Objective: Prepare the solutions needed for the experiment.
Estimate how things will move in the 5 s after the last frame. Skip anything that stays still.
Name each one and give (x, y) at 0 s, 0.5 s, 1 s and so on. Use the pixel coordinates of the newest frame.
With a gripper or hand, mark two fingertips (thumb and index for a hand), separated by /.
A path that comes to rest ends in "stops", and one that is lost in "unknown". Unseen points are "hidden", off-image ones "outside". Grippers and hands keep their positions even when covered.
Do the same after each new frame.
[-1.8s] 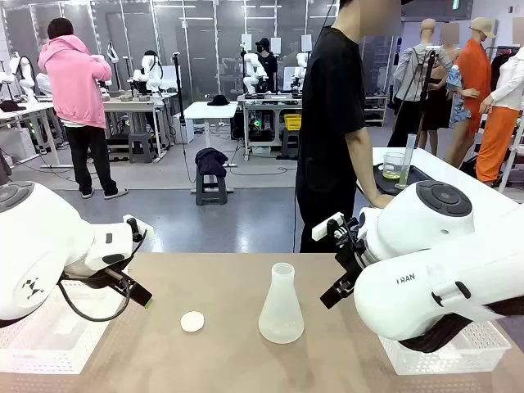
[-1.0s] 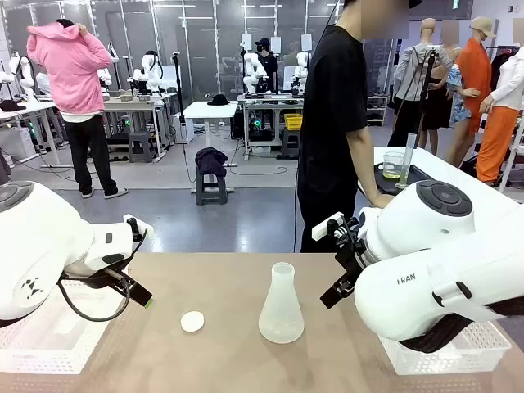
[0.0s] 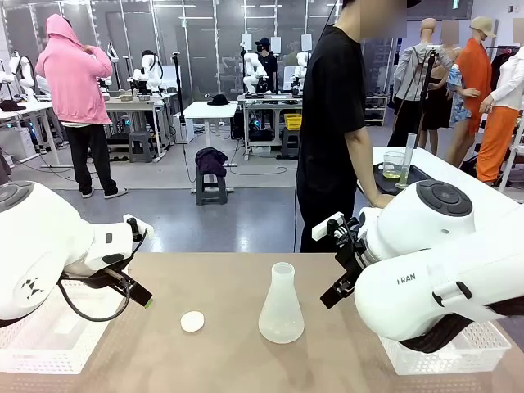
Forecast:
plastic graduated cylinder: (407, 162) (407, 162) (407, 162) (406, 162) (405, 162) (405, 162) (405, 162) (405, 162) (405, 162) (403, 161) (381, 157)
hand on the left: (398, 198)/(400, 207) (399, 188)/(403, 196) (400, 178)/(407, 185) (400, 174)/(408, 180) (400, 173)/(408, 179) (400, 173)/(408, 179) (400, 173)/(408, 179) (400, 173)/(408, 179) (400, 173)/(408, 179) (399, 171)/(406, 176) (382, 164)/(388, 169)
robot's left gripper: (147, 304)/(121, 286) (147, 304)/(121, 286) (159, 294)/(133, 278) (143, 268)/(124, 265) (126, 239)/(117, 262) (119, 203)/(125, 238) (128, 206)/(136, 241) stops
robot's right gripper: (354, 282)/(326, 302) (354, 282)/(326, 302) (334, 273)/(304, 290) (331, 239)/(298, 238) (328, 245)/(302, 215) (329, 244)/(310, 206) (324, 245)/(312, 205) (326, 249)/(314, 211) (325, 249)/(314, 211) (344, 250)/(325, 222) (409, 221)/(395, 223)

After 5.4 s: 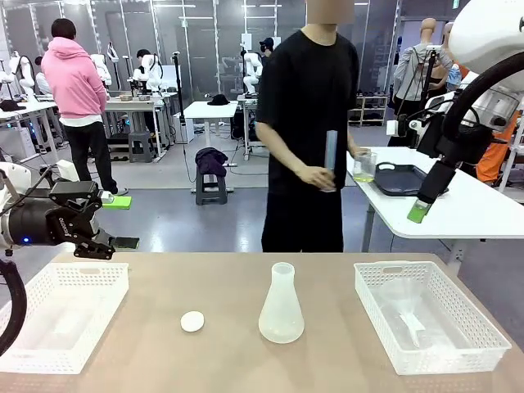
plastic graduated cylinder: (330, 161) (269, 165) (243, 167) (228, 188) (224, 196) (207, 207) (198, 211) (194, 214) (199, 214) (208, 213) (210, 215)
clear plastic beaker: (364, 166) (317, 174) (289, 180) (283, 205) (288, 219) (278, 221) (271, 221) (267, 221) (269, 225) (276, 227) (278, 228)
hand on the left: (330, 170)/(335, 176) (271, 171)/(274, 179) (249, 176)/(245, 183) (237, 197)/(230, 205) (232, 208)/(224, 217) (216, 218)/(209, 228) (209, 222)/(201, 232) (205, 225)/(197, 234) (209, 226)/(202, 235) (219, 226)/(211, 235) (221, 228)/(213, 236)
hand on the right: (355, 156)/(369, 153) (314, 160)/(329, 160) (292, 165)/(308, 166) (286, 188)/(301, 192) (292, 201)/(306, 205) (280, 201)/(296, 206) (273, 200)/(289, 205) (268, 201)/(286, 205) (270, 205)/(288, 209) (278, 207)/(295, 211) (280, 208)/(297, 212)
robot's right gripper: (421, 213)/(413, 220) (421, 213)/(414, 220) (430, 207)/(432, 224) (409, 207)/(410, 225) (409, 206)/(411, 224) (410, 212)/(415, 232) (409, 236)/(414, 260) (406, 253)/(413, 276) (405, 267)/(414, 289) (402, 280)/(412, 301) (401, 285)/(409, 301)

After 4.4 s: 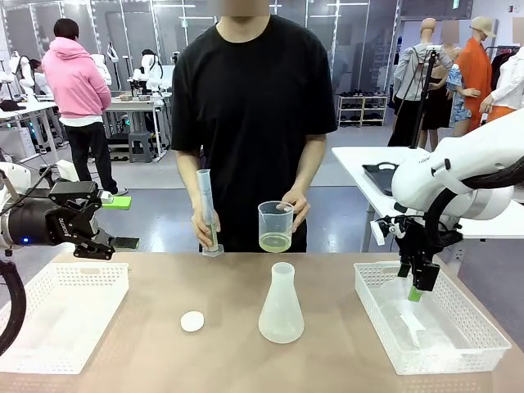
translucent plastic funnel: (404, 301) (404, 301) (404, 301) (402, 296) (399, 284) (387, 237) (381, 210) (381, 206) (368, 200) (342, 192) (311, 185)
plastic graduated cylinder: (208, 213) (210, 215) (212, 216) (209, 217) (204, 218) stops
robot's right gripper: (402, 278)/(412, 299) (401, 284)/(410, 302) (402, 292)/(407, 301) (403, 295)/(404, 296) (404, 286)/(405, 287) (389, 235)/(389, 236) (384, 205)/(384, 207) (383, 206)/(383, 208) (381, 205)/(381, 207) (331, 180)/(331, 182) (314, 187)/(315, 189)

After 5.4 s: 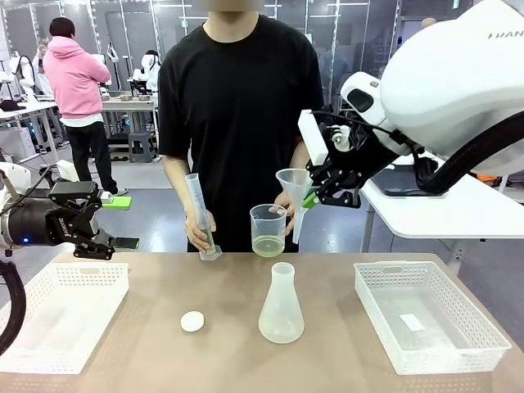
translucent plastic funnel: (296, 194) (286, 212) (283, 223) (281, 230) (279, 236) (283, 253) (284, 260) stops
plastic graduated cylinder: (201, 217) (200, 218) (199, 219) (198, 220) (199, 220) (200, 220) (199, 220) (200, 219) (208, 213) (217, 214) (222, 220)
clear plastic beaker: (268, 231) (267, 231) (267, 232) (267, 233) (269, 233) (269, 233) (270, 233) (280, 229) (301, 214) (316, 206) (318, 215)
hand on the left: (215, 227)/(207, 238) (213, 228)/(206, 239) (213, 228)/(206, 240) (212, 229)/(205, 241) (213, 230)/(205, 242) (213, 230)/(205, 242) (212, 229)/(205, 242) (208, 225)/(203, 239) (205, 208)/(205, 230) (212, 207)/(208, 229) (220, 211)/(210, 230)
hand on the right: (269, 210)/(287, 214) (269, 210)/(287, 214) (269, 210)/(287, 215) (270, 211)/(287, 216) (270, 212)/(288, 217) (271, 212)/(289, 217) (272, 211)/(290, 216) (281, 207)/(299, 210) (303, 191)/(320, 194) (315, 181)/(334, 182) (314, 187)/(327, 189)
robot's right gripper: (304, 202)/(305, 205) (294, 220)/(295, 223) (290, 231)/(291, 234) (287, 236)/(288, 239) (284, 243)/(285, 245) (284, 245)/(288, 258) (286, 242)/(290, 258) (306, 231)/(311, 247) (368, 222)/(375, 237) (407, 223)/(413, 238) (402, 223)/(408, 237)

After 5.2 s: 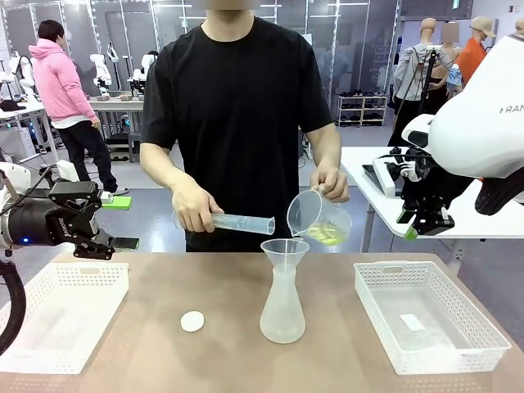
plastic graduated cylinder: (224, 222) (223, 223) (223, 221) (222, 219) (222, 215) (224, 212) (228, 209) (228, 209) (229, 201) (199, 206) (211, 207)
clear plastic beaker: (319, 218) (321, 220) (321, 220) (321, 220) (320, 219) (317, 218) (311, 217) (310, 217) (313, 192) (300, 202) (315, 205)
hand on the left: (223, 213)/(211, 230) (223, 213)/(209, 229) (223, 210)/(208, 226) (222, 207)/(208, 224) (223, 204)/(207, 219) (226, 201)/(209, 215) (230, 196)/(211, 210) (230, 197)/(212, 211) (225, 196)/(227, 217) (205, 208)/(204, 222) (215, 209)/(215, 219)
hand on the right: (314, 190)/(325, 192) (308, 194)/(319, 194) (303, 196)/(314, 196) (301, 196)/(312, 195) (296, 196)/(306, 195) (290, 197)/(296, 196) (284, 196)/(287, 196) (283, 198)/(287, 196) (305, 161)/(326, 165) (293, 178)/(308, 180) (304, 185)/(317, 184)
robot's right gripper: (402, 223)/(408, 237) (402, 223)/(408, 237) (436, 230)/(440, 244) (480, 267)/(477, 274) (453, 266)/(448, 268) (436, 273)/(428, 270) (395, 260)/(383, 240) (378, 253)/(370, 231) (382, 250)/(374, 228) stops

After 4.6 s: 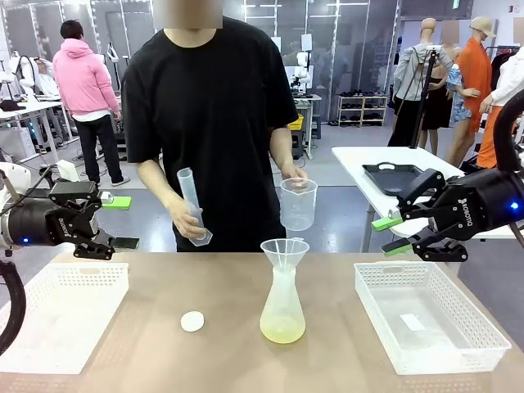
plastic graduated cylinder: (192, 207) (215, 207) (252, 202) (332, 194) (369, 241) (384, 260) stops
clear plastic beaker: (298, 204) (319, 205) (351, 212) (410, 243) (420, 271) (423, 283) stops
hand on the left: (201, 210)/(199, 223) (218, 209)/(219, 219) (253, 205)/(257, 214) (343, 201)/(346, 217) (374, 241)/(372, 260) (344, 255)/(339, 273) (274, 253)/(268, 266) (204, 250)/(196, 259) (206, 250)/(198, 259) (208, 250)/(201, 260) (215, 250)/(206, 260)
hand on the right: (291, 182)/(305, 183) (307, 186)/(320, 184) (335, 194)/(348, 191) (396, 220)/(416, 221) (414, 244)/(428, 245) (396, 250)/(406, 252) (354, 243)/(362, 247) (312, 236)/(317, 242) (308, 231)/(310, 237) (305, 229)/(309, 237) (318, 249)/(325, 256)
robot's right gripper: (383, 250)/(374, 228) (383, 250)/(375, 228) (379, 249)/(371, 228) (338, 239)/(327, 225) (326, 232)/(313, 226) (327, 232)/(313, 226) (326, 231)/(313, 226) (309, 225)/(293, 222) (316, 224)/(296, 224) (324, 233)/(305, 235) (319, 240)/(299, 242)

